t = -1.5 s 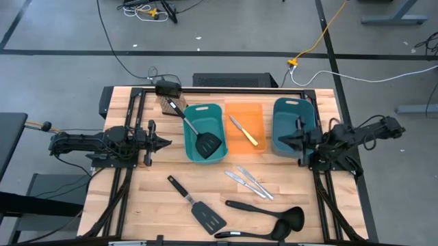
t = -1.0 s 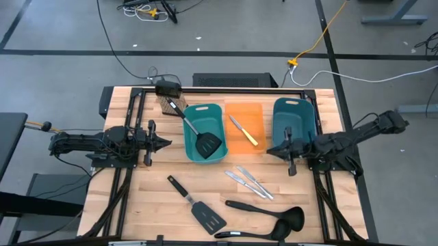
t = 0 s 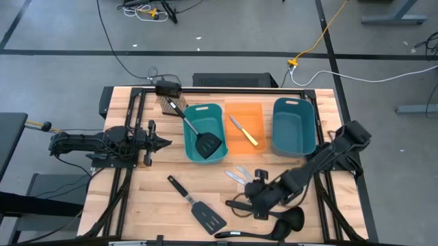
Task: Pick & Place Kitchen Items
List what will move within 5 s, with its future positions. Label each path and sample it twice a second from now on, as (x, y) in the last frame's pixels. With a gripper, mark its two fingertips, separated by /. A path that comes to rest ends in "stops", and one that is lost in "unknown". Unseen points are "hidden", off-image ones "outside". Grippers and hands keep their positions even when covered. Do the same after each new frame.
black ladle: (270, 214) (270, 214) (270, 214) (269, 212) (266, 201) (275, 185) (283, 172) (287, 165) (294, 134) (295, 127) (295, 120)
robot's right gripper: (249, 202)/(249, 193) (252, 214)/(254, 204) (251, 214)/(252, 205) (251, 209)/(252, 207) (247, 202)/(247, 199) (264, 182)/(263, 179) (275, 166)/(274, 164) (279, 160)/(278, 157) (286, 127)/(287, 124) (290, 112)/(291, 110) (285, 107)/(287, 106)

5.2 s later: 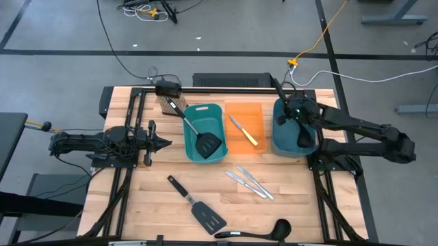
black ladle: (295, 118) (291, 115) (287, 113) (281, 121) stops
robot's left gripper: (172, 143)/(172, 143) (172, 143)/(172, 143) (172, 143)/(172, 143) (172, 143)/(172, 143) (172, 143)/(172, 143) (172, 142)/(172, 143) (172, 139)/(172, 139) (171, 139)/(171, 139) (174, 141)/(173, 142) (192, 158)/(191, 159) (192, 179)/(186, 188)
robot's right gripper: (282, 105)/(284, 104) (276, 103)/(279, 102) (276, 107)/(279, 106) (274, 100)/(281, 97) (288, 90)/(289, 89) (302, 109)/(302, 109) (287, 128)/(287, 128) (284, 122)/(284, 122) stops

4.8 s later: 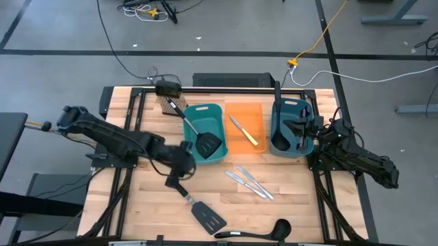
long dark slotted spatula: (199, 208) (200, 207) (201, 207) (200, 206) (196, 203) (194, 181) (170, 148) (178, 132) (194, 120) (207, 110) (207, 107)
robot's left gripper: (196, 168)/(194, 174) (190, 189)/(183, 198) (187, 189)/(180, 196) (185, 192)/(181, 196) (183, 188)/(180, 192) (186, 165)/(183, 171) (175, 146)/(174, 152) (171, 142)/(170, 148) (173, 112)/(175, 119) (183, 99)/(184, 105) (190, 87)/(187, 90)

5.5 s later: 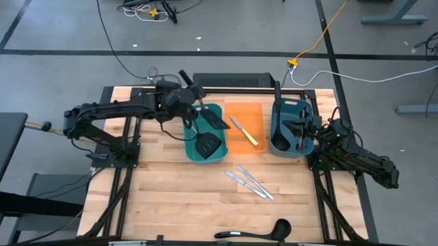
long dark slotted spatula: (206, 105) (203, 125) (203, 129) stops
robot's left gripper: (198, 88)/(193, 90) (202, 102)/(198, 103) (205, 108)/(201, 109) (206, 109)/(201, 110) (210, 101)/(202, 103) (171, 93)/(171, 93) (164, 111)/(164, 111) (159, 118)/(159, 118) (157, 112)/(157, 112) (163, 115)/(163, 115) (166, 120)/(166, 120)
robot's right gripper: (283, 122)/(283, 121) (283, 121)/(283, 120) (282, 121)/(283, 120) (282, 121)/(283, 120) (282, 121)/(282, 121) (282, 121)/(283, 120) (283, 121)/(283, 120) (283, 121)/(283, 120) (282, 121)/(283, 120) (283, 121)/(283, 120) (266, 127)/(266, 127)

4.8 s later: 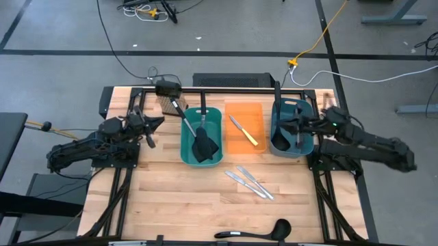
robot's left gripper: (165, 118)/(165, 119) (165, 118)/(165, 119) (166, 120)/(166, 120) (166, 120)/(166, 120) (166, 120)/(166, 120) (166, 119)/(166, 120) (166, 120)/(166, 120) (166, 120)/(166, 120) (166, 120)/(166, 120) (166, 132)/(166, 132) (190, 147)/(190, 147)
robot's right gripper: (275, 122)/(275, 122) (266, 134)/(266, 133) (257, 172)/(258, 166) (245, 189)/(246, 181) (246, 193)/(248, 185) (246, 192)/(248, 185) (247, 194)/(247, 191) stops

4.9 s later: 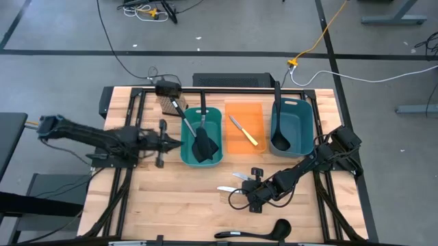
silver table knife: (242, 191) (242, 195) (242, 196) (242, 196) (241, 195) (239, 195) (235, 196) (232, 197) (229, 197) stops
robot's left gripper: (184, 143)/(184, 143) (206, 171)/(206, 171) (211, 190)/(211, 191) (213, 193)/(213, 193) (215, 193)/(215, 193) (214, 195)/(214, 195) (210, 200)/(210, 200) (208, 199)/(208, 199) stops
robot's right gripper: (245, 192)/(245, 191) (246, 196)/(246, 195) (237, 199)/(237, 197) (246, 200)/(246, 196) (249, 198)/(249, 191) (243, 196)/(243, 194) (236, 198)/(236, 195) (236, 198)/(236, 196) (236, 199)/(235, 196) (238, 199)/(238, 192) (244, 198)/(243, 190)

